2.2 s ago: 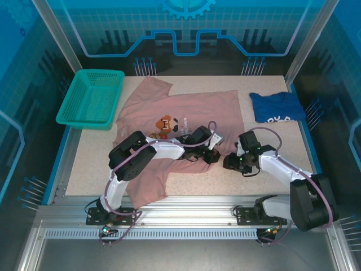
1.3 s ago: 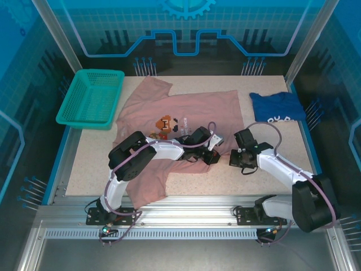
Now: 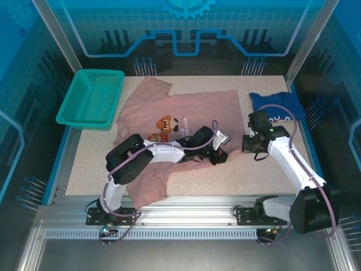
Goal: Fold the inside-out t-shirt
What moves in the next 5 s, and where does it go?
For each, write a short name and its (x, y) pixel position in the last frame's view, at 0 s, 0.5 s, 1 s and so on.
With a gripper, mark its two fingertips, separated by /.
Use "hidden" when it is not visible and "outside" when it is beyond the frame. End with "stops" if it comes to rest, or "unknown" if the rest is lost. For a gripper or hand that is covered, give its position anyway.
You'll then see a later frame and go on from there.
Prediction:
robot's left gripper: (228, 158)/(228, 158) (227, 160)/(227, 160) (227, 163)/(227, 163) (227, 167)/(227, 167) (227, 167)/(227, 168) (226, 168)/(226, 168) (226, 168)/(226, 168) (226, 168)/(229, 170) (216, 157)/(223, 163) (184, 153)/(193, 157) (133, 179)/(146, 177)
robot's right gripper: (250, 147)/(250, 147) (245, 150)/(251, 151) (240, 153)/(248, 156) (236, 152)/(243, 155) (236, 154)/(241, 156) (238, 153)/(239, 153) (241, 150)/(241, 150) (246, 154)/(246, 154) (250, 156)/(250, 156) (246, 152)/(246, 152) (243, 147)/(243, 147)

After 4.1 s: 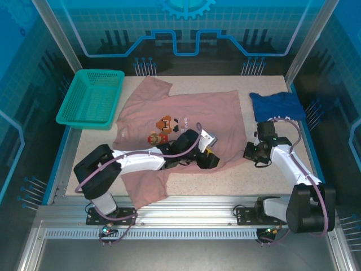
pink t-shirt: (175, 134) (175, 134) (175, 134) (175, 134) (175, 134) (177, 129) (183, 110) (164, 103) (180, 118) (185, 125) (177, 120)
robot's left gripper: (213, 155)/(219, 161) (172, 155)/(182, 159) (129, 184)/(142, 181) (127, 200)/(137, 195) (137, 196)/(139, 195) (135, 175)/(135, 175) (128, 117)/(128, 117) (63, 62)/(63, 62) (117, 30)/(117, 30) (147, 70)/(158, 68) (142, 97)/(155, 91)
robot's right gripper: (249, 156)/(249, 156) (245, 152)/(245, 152) (242, 146)/(242, 146) (240, 146)/(240, 146) (240, 146)/(240, 146) (246, 143)/(246, 143) (258, 112)/(258, 112) (311, 83)/(311, 83) (296, 58)/(296, 58) (237, 76)/(243, 77) (220, 111)/(226, 112)

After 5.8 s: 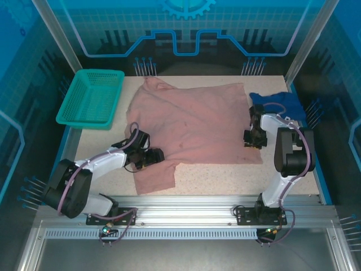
robot's left gripper: (148, 163)/(161, 159) (144, 152)/(157, 146) (145, 153)/(158, 147) (141, 152)/(155, 146) (136, 170)/(149, 164) (132, 192)/(143, 187) (137, 191)/(143, 189) (138, 192)/(139, 191) (141, 189)/(141, 189) stops
robot's right gripper: (249, 147)/(253, 148) (240, 136)/(248, 138) (235, 147)/(245, 150) (237, 146)/(247, 149) (238, 149)/(248, 153) (236, 148)/(246, 152) (236, 148)/(246, 152) (237, 148)/(247, 152) (256, 155)/(266, 162) (258, 159)/(266, 165) (260, 162)/(264, 165)

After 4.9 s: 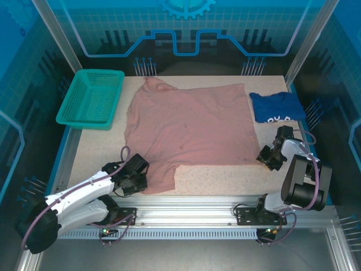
pink t-shirt: (187, 129) (187, 129) (187, 129) (187, 129) (188, 124) (190, 117) (189, 116) stops
robot's left gripper: (142, 188)/(142, 188) (142, 188)/(142, 188) (142, 187)/(142, 187) (141, 181)/(141, 181) (137, 152)/(137, 152) (139, 124)/(139, 124) (137, 113)/(137, 113) (135, 112)/(135, 112) (133, 109)/(133, 109) (136, 106)/(136, 106) (135, 106)/(142, 101)
robot's right gripper: (259, 161)/(264, 165) (258, 159)/(262, 162) (258, 159)/(259, 161) (261, 160)/(261, 160) (262, 148)/(262, 148) (259, 133)/(259, 134) (256, 127)/(256, 127) (254, 122)/(254, 122) (252, 118)/(253, 118) (250, 114)/(252, 115) (242, 115)/(248, 118)

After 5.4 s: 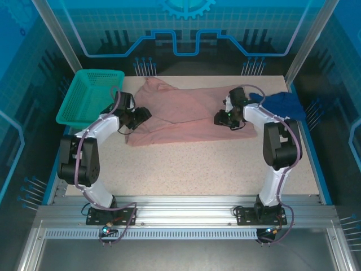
pink t-shirt: (189, 114) (189, 114) (189, 114) (189, 114) (189, 114) (189, 114) (186, 118) (183, 121) stops
robot's left gripper: (142, 122)/(149, 116) (148, 131)/(156, 127) (152, 127)/(154, 126) (155, 111)/(155, 111) (161, 98)/(168, 96) (141, 128)/(150, 124) (135, 147)/(144, 142) (134, 148)/(142, 142) (153, 121)/(161, 117) (158, 118)/(162, 117) (159, 117)/(160, 117)
robot's right gripper: (216, 123)/(222, 124) (216, 125)/(222, 127) (216, 126)/(222, 128) (216, 127)/(223, 129) (219, 128)/(225, 130) (233, 129)/(240, 131) (243, 141)/(250, 143) (232, 140)/(241, 141) (230, 135)/(237, 136) stops

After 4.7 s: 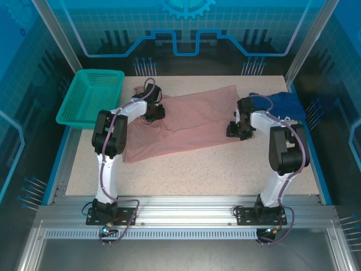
pink t-shirt: (183, 122) (183, 122) (183, 122) (183, 122) (183, 122) (183, 122) (184, 124) (187, 127) (190, 130) (190, 137) (189, 145)
robot's left gripper: (159, 118)/(161, 117) (160, 117)/(161, 117) (162, 116)/(162, 116) (165, 116)/(165, 116) (159, 112)/(169, 112) (137, 137)/(150, 134) (138, 148)/(150, 142) (139, 145)/(151, 138) (150, 130)/(161, 124) (146, 146)/(158, 140) (143, 126)/(155, 120)
robot's right gripper: (229, 136)/(237, 137) (229, 136)/(236, 137) (229, 137)/(236, 139) (229, 137)/(236, 139) (232, 134)/(239, 136) (233, 130)/(247, 131) (239, 145)/(252, 146) (238, 134)/(252, 136) (234, 126)/(245, 130) (236, 141)/(248, 143) (233, 128)/(246, 130)

